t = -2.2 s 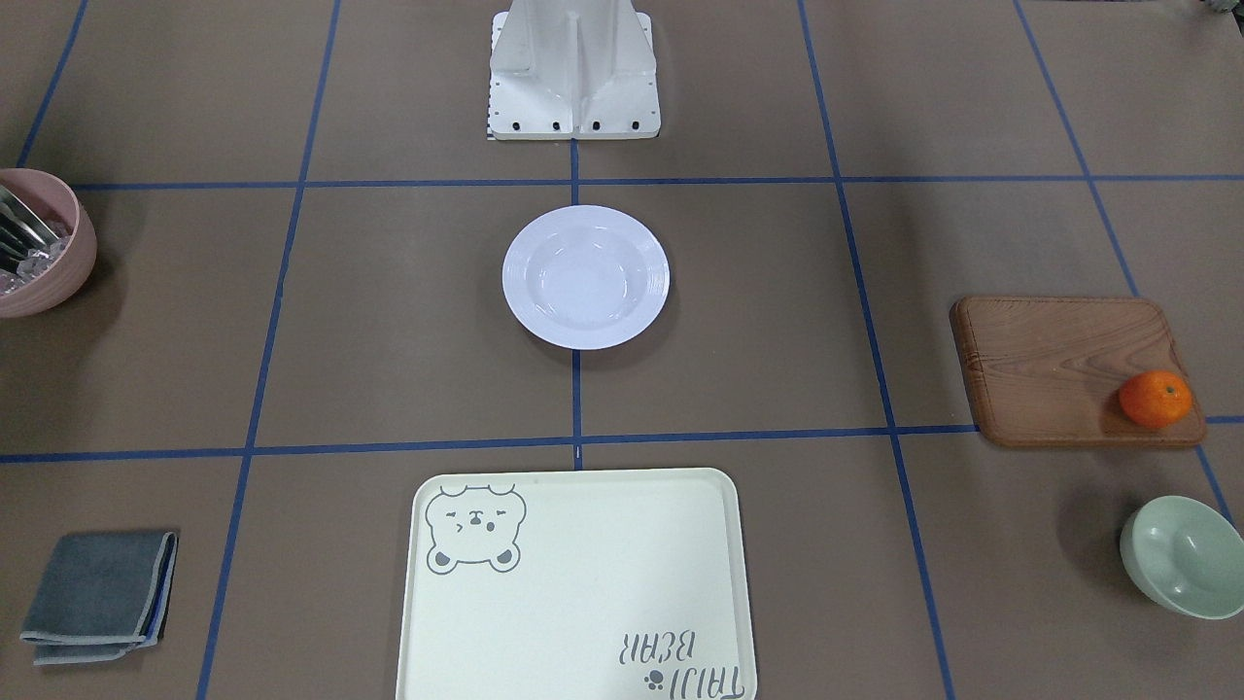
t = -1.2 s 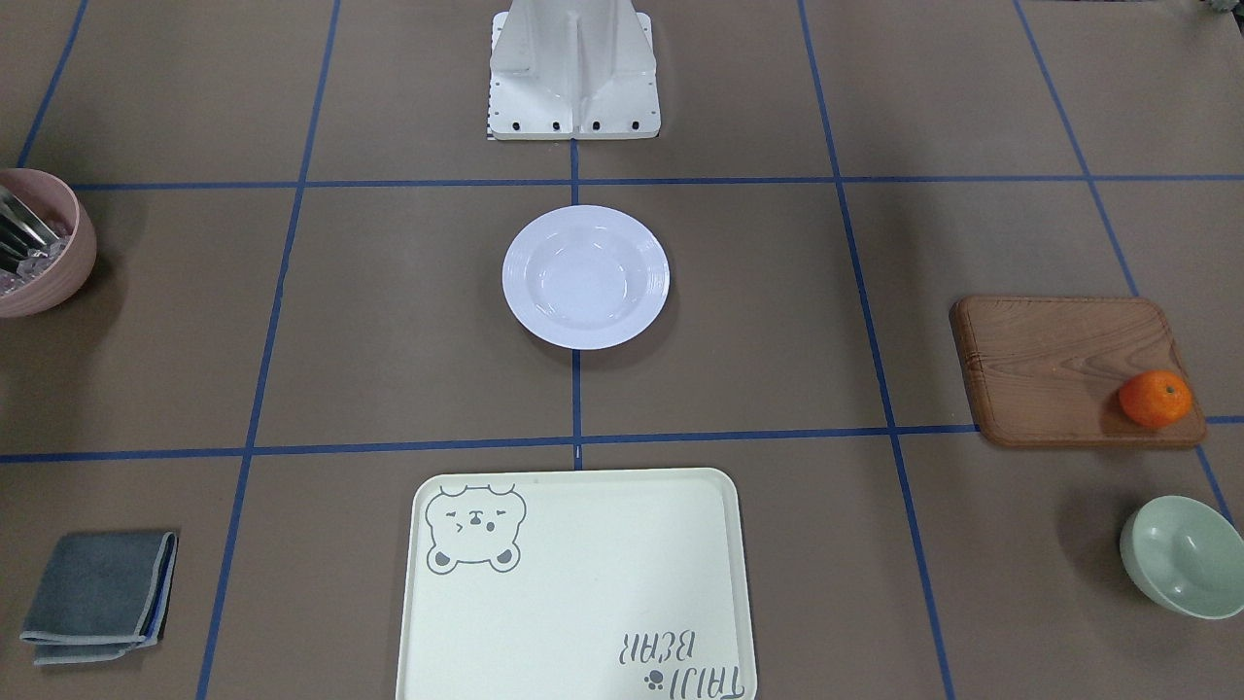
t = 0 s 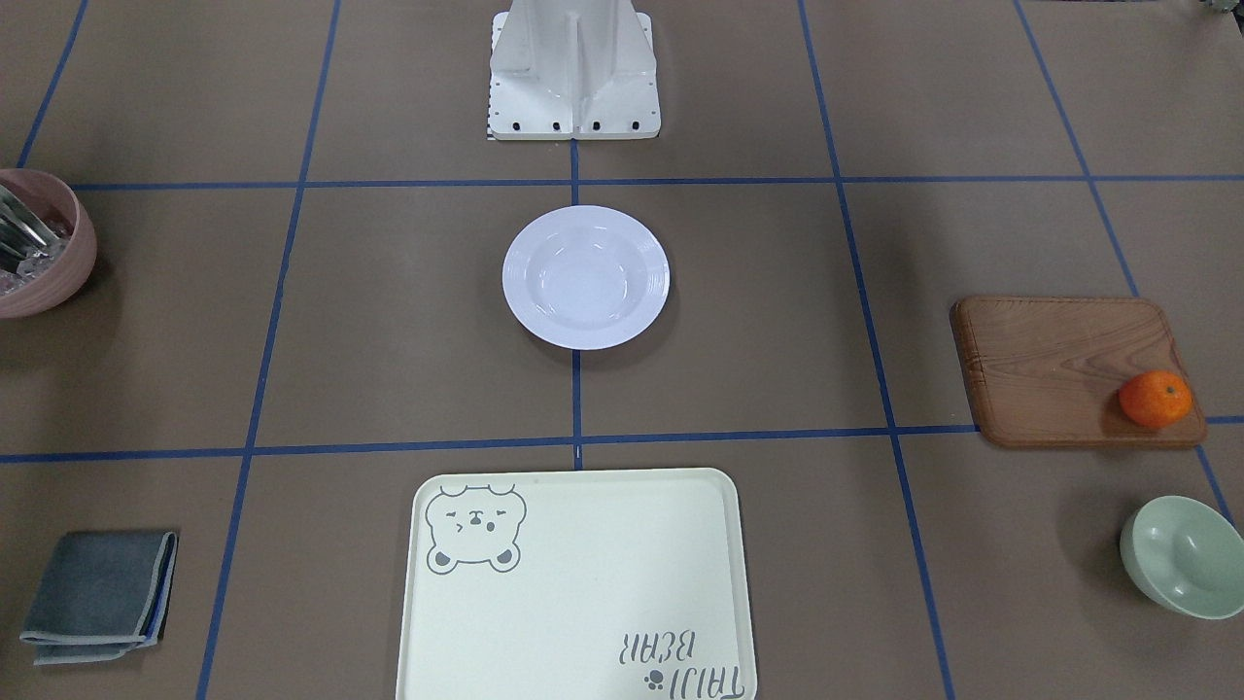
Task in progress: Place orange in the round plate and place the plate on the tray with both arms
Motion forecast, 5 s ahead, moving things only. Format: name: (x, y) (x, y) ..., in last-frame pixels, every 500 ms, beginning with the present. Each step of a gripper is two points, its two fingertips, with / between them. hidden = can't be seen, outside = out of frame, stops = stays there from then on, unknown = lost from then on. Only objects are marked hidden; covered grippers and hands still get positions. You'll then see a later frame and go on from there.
orange: (1155, 399) (1155, 399) (1155, 397) (1156, 394) (1151, 390) (1142, 387) (1134, 383) (1123, 377) (1108, 371) (963, 357) (818, 343)
robot's left gripper: outside outside/(1201, 348) (1209, 390)/(1136, 372) (1183, 397)/(1112, 382) (1175, 408)/(1103, 391) (1169, 407)/(1098, 390) (1169, 400)/(1099, 382) (1153, 399)/(1099, 384) (1119, 387)/(1067, 368) (972, 375)/(918, 360) (758, 353)/(705, 334)
robot's right gripper: outside (20, 332)/outside (44, 330)/outside (45, 332)/outside (46, 334)/outside stops

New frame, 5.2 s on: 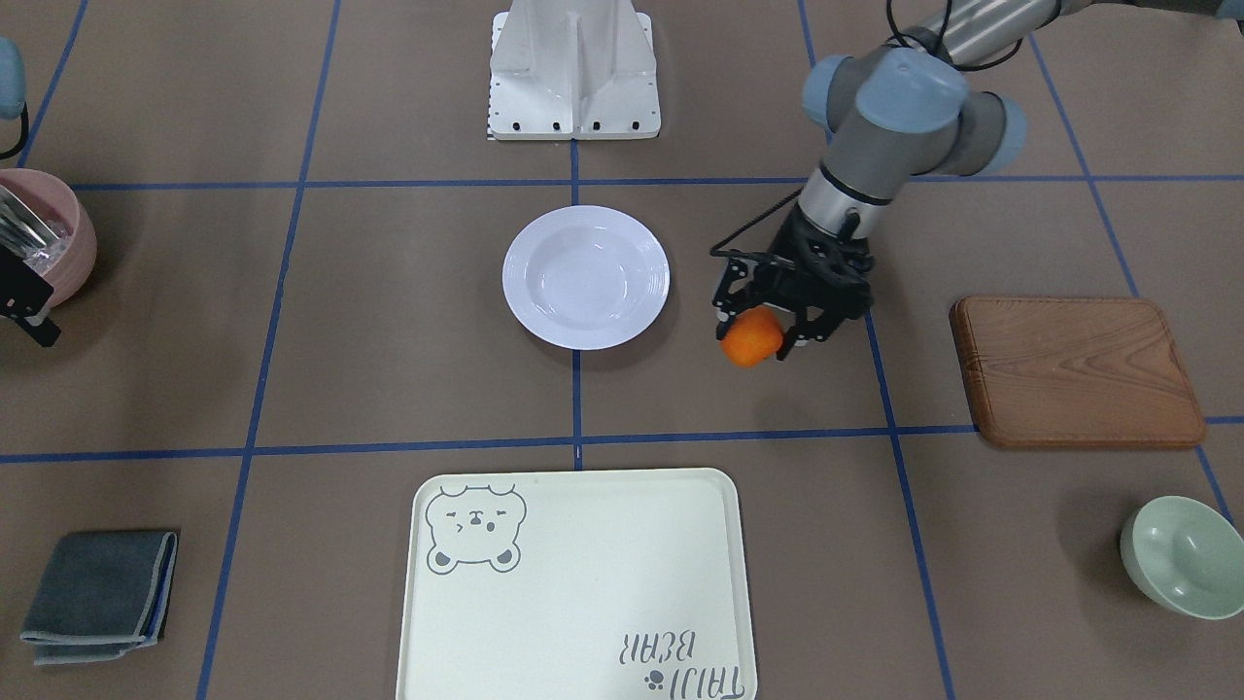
orange: (752, 336) (670, 302) (595, 270) (594, 270) (593, 270) (593, 270) (593, 270) (593, 270) (593, 270) (593, 270) (605, 283)
robot's left gripper: (686, 327)/(633, 308) (620, 285)/(571, 269) (621, 281)/(558, 261) (671, 287)/(601, 264) (943, 364)/(861, 330) outside/(1192, 366) outside outside outside stops
robot's right gripper: (54, 345)/outside (60, 345)/outside (85, 343)/(5, 348) (152, 318)/(79, 323) (274, 301)/(214, 308) (420, 252)/(372, 260) (494, 195)/(456, 204) (535, 196)/(499, 202) (534, 220)/(499, 223) (546, 239)/(518, 241) (543, 256)/(528, 256)

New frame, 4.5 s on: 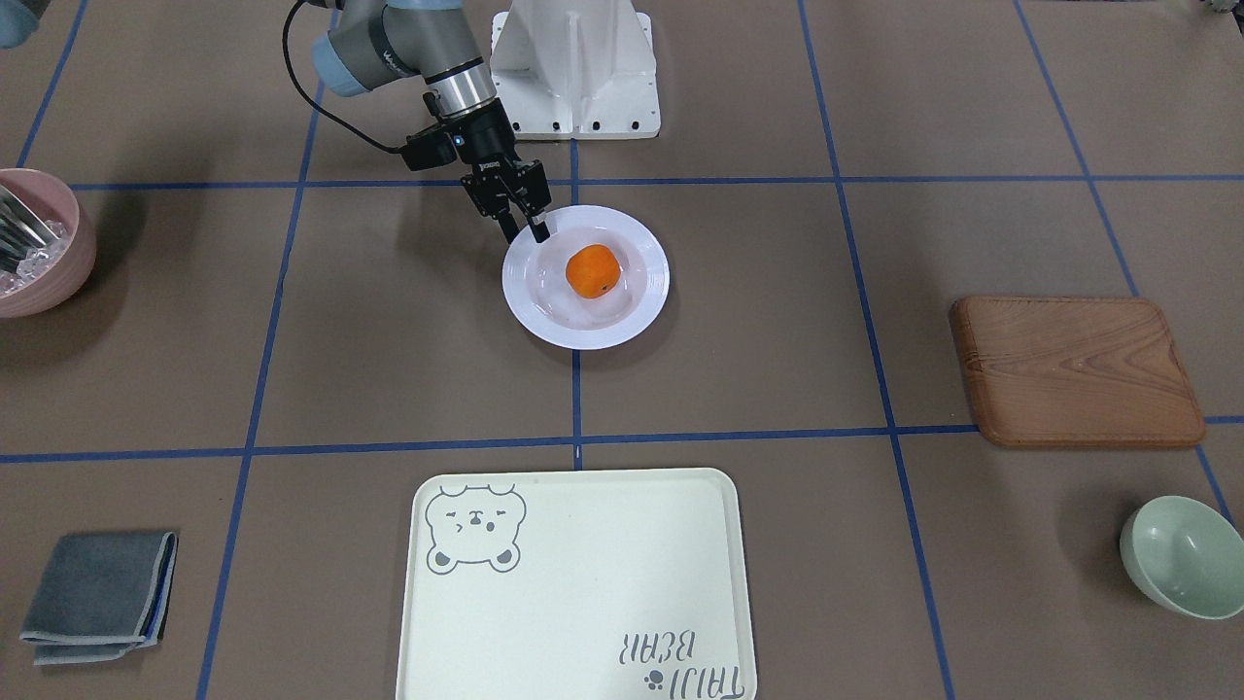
orange: (593, 270) (606, 284) (619, 297) (626, 314) (631, 333) (635, 355) (621, 455) (608, 556) (601, 618) (596, 628) (592, 624)
white round plate: (585, 276) (591, 279) (598, 281) (603, 293) (608, 306) (612, 324) (601, 419) (592, 516) (588, 578) (584, 591) (580, 590)
robot's right gripper: (546, 241)/(518, 243) (542, 256)/(530, 257) (544, 254)/(536, 255) (542, 257)/(540, 257) (549, 261)/(548, 261) (544, 283)/(543, 283) (514, 344)/(514, 344) (525, 458)/(525, 457) (532, 535)/(531, 533) (527, 539)/(525, 535) (488, 483)/(463, 463)

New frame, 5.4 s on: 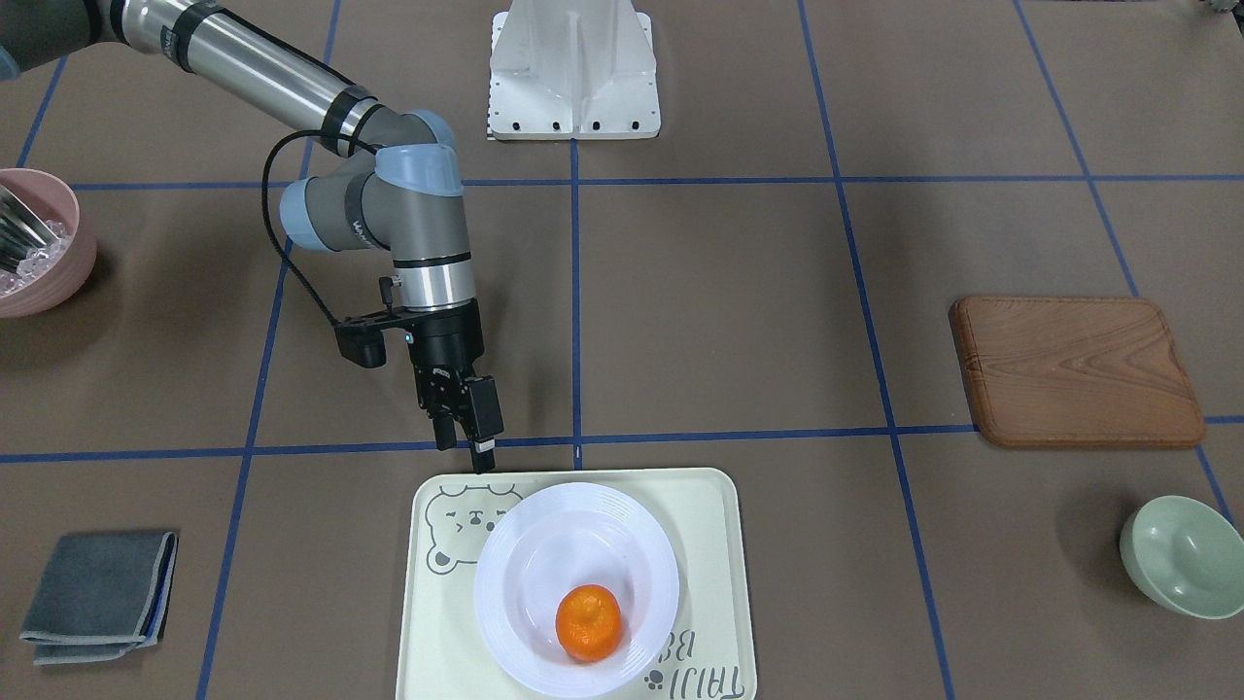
robot's right gripper: (454, 485)/(408, 463) (215, 494)/(145, 486) outside outside outside outside outside stops

